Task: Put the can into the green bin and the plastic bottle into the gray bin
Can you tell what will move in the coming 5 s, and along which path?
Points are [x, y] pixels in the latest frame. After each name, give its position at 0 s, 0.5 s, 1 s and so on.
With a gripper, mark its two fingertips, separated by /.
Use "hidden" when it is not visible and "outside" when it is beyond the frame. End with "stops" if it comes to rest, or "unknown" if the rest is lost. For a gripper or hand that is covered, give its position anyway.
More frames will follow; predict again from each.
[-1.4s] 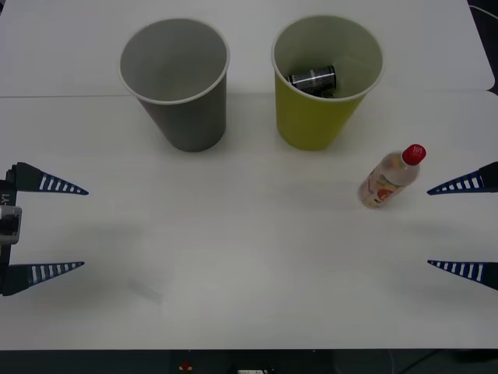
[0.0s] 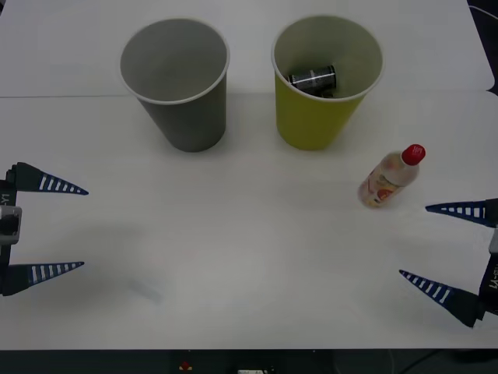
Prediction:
plastic bottle with red cap: [391, 178] [391, 178] [391, 178] [391, 178] [391, 178] [391, 178] [391, 176] [391, 174] [392, 171] [397, 166] [403, 160]
robot's right gripper: [406, 269]/[430, 210] [398, 265]/[439, 218] [392, 251]/[443, 220] [385, 235]/[437, 218] [378, 213]/[428, 202] [374, 202]/[422, 192] [367, 188]/[415, 179] [362, 174]/[409, 166] [375, 169]/[393, 166] [377, 167]/[388, 164] [380, 163]/[390, 161]

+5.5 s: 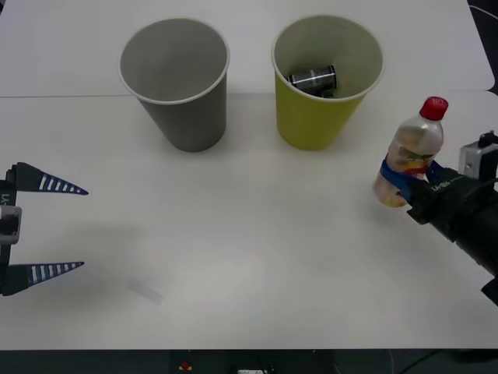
plastic bottle with red cap: [409, 154] [422, 159] [425, 159] [399, 132] [362, 95] [316, 57] [259, 24] [199, 20] [160, 26] [152, 42] [163, 70]
robot's right gripper: [389, 158]/[399, 154] [399, 169]/[408, 163] [401, 173]/[408, 169] [378, 151]/[386, 144] [342, 116]/[350, 108] [301, 73]/[309, 64] [241, 39]/[249, 31] [180, 21]/[190, 14] [144, 28]/[154, 21] [137, 40]/[147, 33] [124, 48]/[161, 19]

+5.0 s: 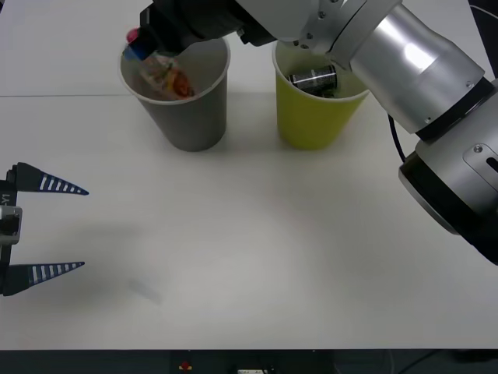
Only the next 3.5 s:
plastic bottle with red cap: [163, 70] [183, 78] [204, 86] stops
robot's right gripper: [124, 48]/[161, 19] [147, 30]/outside [207, 30]/outside [278, 48]/[304, 4] [359, 122]/[371, 60] [429, 184]/[430, 114] [467, 231]/[466, 157] [472, 248]/[470, 177]

